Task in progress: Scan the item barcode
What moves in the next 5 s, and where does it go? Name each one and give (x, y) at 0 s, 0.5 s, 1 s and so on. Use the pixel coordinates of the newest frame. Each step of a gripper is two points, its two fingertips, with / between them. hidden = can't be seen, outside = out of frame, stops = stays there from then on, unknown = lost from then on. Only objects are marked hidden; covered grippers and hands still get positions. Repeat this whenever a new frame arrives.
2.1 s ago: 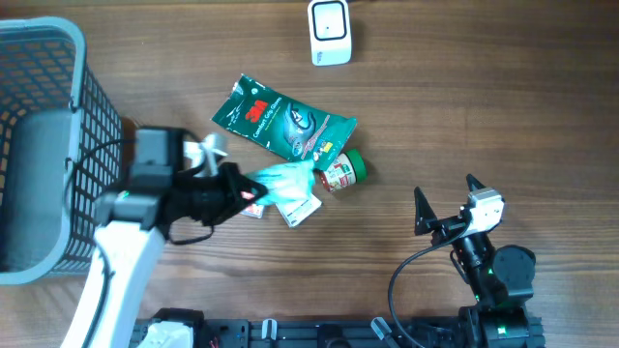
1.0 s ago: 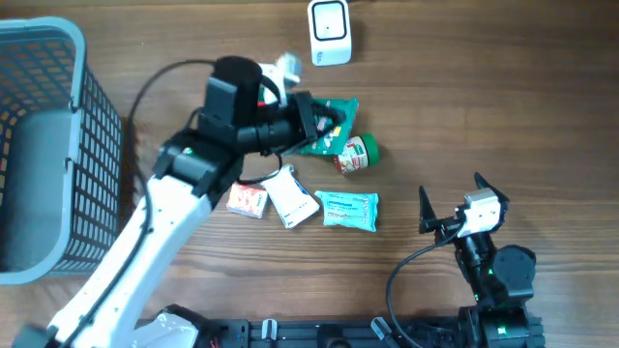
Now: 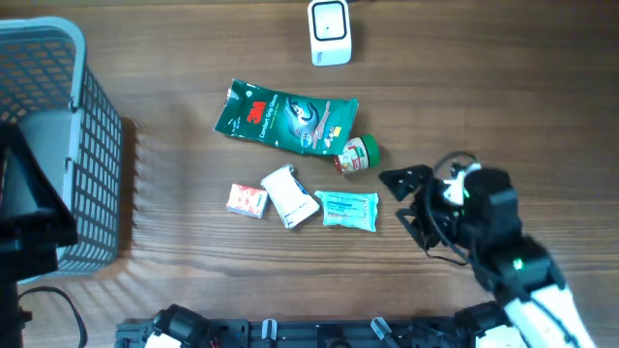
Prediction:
teal wipes packet: (347, 210) (347, 210) (347, 210) (358, 202) (299, 213) (271, 191) (297, 137) (304, 127) (306, 95) (307, 53) (308, 12)
robot's left gripper: outside/(7, 120) outside outside outside outside outside outside outside outside outside/(57, 297) (37, 329)/(102, 299)
robot's right gripper: (382, 175)/(398, 210) (334, 214)/(379, 195) (324, 247)/(351, 215) (351, 215)/(367, 201) (303, 217)/(307, 215) (232, 197)/(235, 198) (304, 132)/(304, 134) (305, 136)/(305, 137) (306, 125)/(308, 126) (319, 75)/(323, 73) (321, 21)/(325, 20)

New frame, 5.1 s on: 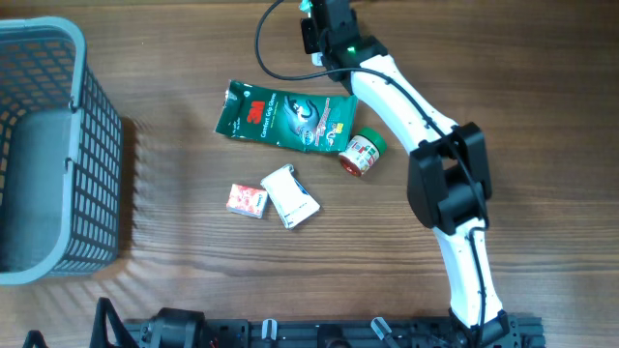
teal wipes packet: (309, 4) (475, 70) (608, 126) (606, 135) stops
small jar with green lid: (363, 153) (363, 153) (363, 153) (363, 153) (363, 153) (363, 153) (366, 154) (382, 136) (397, 118) (401, 109) (401, 108)
robot's right gripper: (319, 16)/(323, 15) (383, 39)/(388, 38) (617, 130)/outside (521, 71)/(543, 115) (362, 107)/(406, 128) (361, 131)/(396, 151) (369, 136)/(391, 157) (371, 112)/(398, 122) (409, 76)/(437, 86) (416, 71)/(441, 84) (391, 54)/(442, 62)

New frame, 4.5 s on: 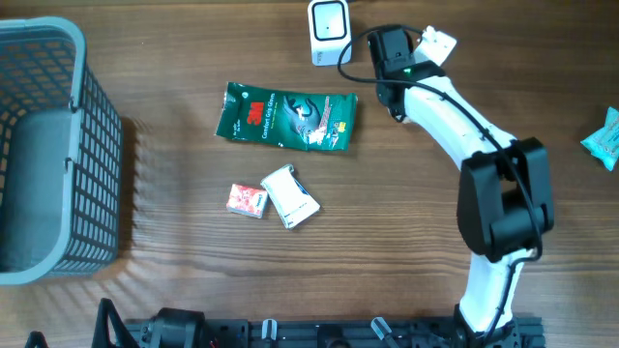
small jar with green lid: (401, 109) (401, 108) (401, 106) (400, 104) (400, 116) (400, 127) (399, 134) (399, 134) (400, 135) (401, 138) (403, 143)
robot's left gripper: (39, 330)/(104, 300) (39, 330)/(104, 300) (39, 330)/(104, 300) (39, 330)/(104, 300) (39, 330)/(104, 300) (39, 330)/(104, 300) (39, 330)/(103, 300) (39, 330)/(104, 300) (39, 330)/(104, 300) (20, 323)/(84, 293) (149, 198)/(201, 190)
robot's right gripper: (416, 71)/(441, 84) (391, 54)/(442, 62) (415, 87)/(462, 101) (392, 83)/(425, 109) (405, 112)/(417, 139) (379, 88)/(376, 127) (398, 98)/(440, 67) (377, 131)/(410, 106) (381, 148)/(415, 127) (389, 151)/(412, 140) (388, 155)/(414, 149)

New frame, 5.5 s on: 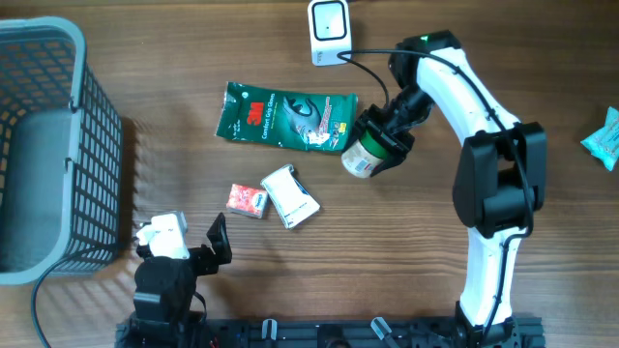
green 3M gloves package: (286, 118) (286, 118) (286, 118) (286, 118) (286, 118) (286, 118) (286, 118) (282, 124) (286, 134) (317, 152) (326, 147)
small jar with green lid: (366, 155) (332, 125) hidden hidden hidden (594, 162) stops
robot's right gripper: (345, 154)/(369, 173) (311, 122)/(334, 136) outside outside/(382, 1) (536, 124)/(567, 141) (576, 16)/(614, 53) (315, 122)/(357, 141) (315, 119)/(343, 147) (332, 138)/(332, 138) (348, 164)/(348, 164) (351, 137)/(351, 138)

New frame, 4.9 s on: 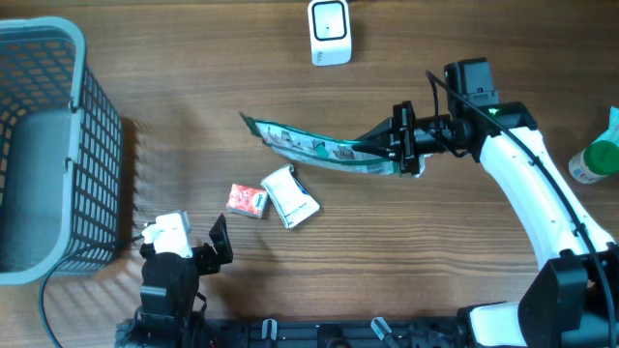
green 3M gloves package: (326, 148) (324, 141) (306, 89) (277, 49) (264, 32) (270, 41) (279, 55) (293, 54) (314, 29) (389, 30) (543, 71)
robot's right gripper: (353, 145)/(353, 145) (366, 139)/(366, 139) (356, 90)/(356, 91) (314, 33)/(314, 33) (289, 22)/(289, 22) (306, 43)/(306, 43) (309, 71)/(309, 71) (326, 60)/(326, 60) outside outside outside

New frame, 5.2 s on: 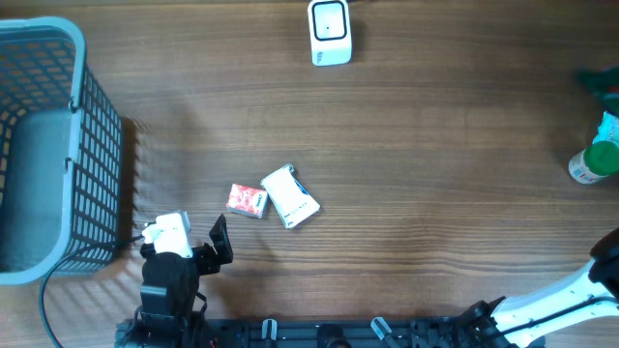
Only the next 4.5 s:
green 3M gloves package: (605, 87) (603, 79) stops
white packet with blue print: (290, 196) (290, 196) (290, 196) (293, 197) (299, 197) (311, 162) (329, 103) (342, 44) (340, 21) (455, 20)
robot's right gripper: outside (384, 75)/(420, 94) (276, 201)/(310, 173) (269, 202)/(301, 174) (284, 190)/(302, 177) (288, 162)/(301, 163) (319, 92)/(336, 82) outside (313, 3)/outside (454, 4)/outside

